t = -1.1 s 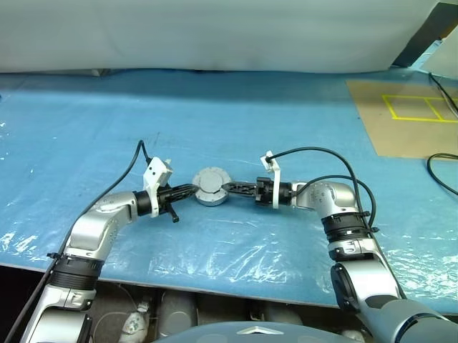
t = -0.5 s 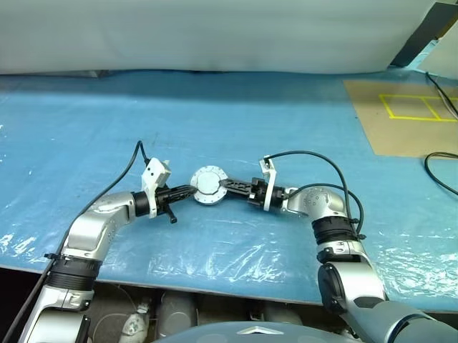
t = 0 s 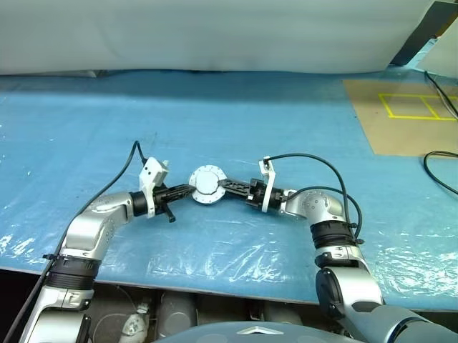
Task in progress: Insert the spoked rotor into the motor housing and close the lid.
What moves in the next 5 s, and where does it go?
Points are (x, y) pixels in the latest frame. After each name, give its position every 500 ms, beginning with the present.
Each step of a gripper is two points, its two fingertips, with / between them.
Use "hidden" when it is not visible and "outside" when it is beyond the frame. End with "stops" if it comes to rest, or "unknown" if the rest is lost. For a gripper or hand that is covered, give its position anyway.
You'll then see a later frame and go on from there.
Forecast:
round silver motor housing: (208, 184) (194, 183) (194, 183) (205, 158) (206, 146) (202, 141) (199, 139) (199, 142) (195, 143) (166, 145) (136, 147)
left gripper: (196, 187)/(195, 189) (183, 157)/(178, 164) (180, 156)/(176, 161) (165, 151)/(162, 161) (165, 145)/(164, 159) (174, 138)/(178, 154) (188, 131)/(192, 149) (202, 129)/(201, 145) (199, 132)/(197, 146) (169, 133)/(167, 148) (139, 135)/(138, 150)
right gripper: (218, 182)/(221, 190) (210, 180)/(213, 185) (210, 179)/(213, 184) (222, 157)/(224, 163) (225, 145)/(227, 152) (222, 140)/(224, 147) stops

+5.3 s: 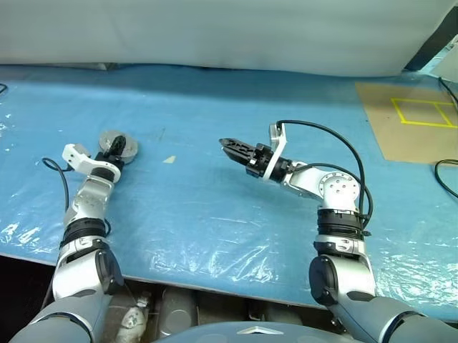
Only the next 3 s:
round silver motor housing: (118, 148) (111, 151) (111, 151) (108, 153) stops
left gripper: (121, 136)/(120, 151) (99, 135)/(100, 150) (115, 125)/(117, 139) (197, 134)/(215, 141) (196, 137)/(214, 145) (195, 140)/(213, 148) (195, 141)/(213, 151)
right gripper: (218, 140)/(222, 148) (218, 144)/(221, 152) (226, 142)/(228, 147) (253, 138)/(240, 142) (258, 140)/(245, 145) (263, 141)/(250, 147) (266, 142)/(252, 149)

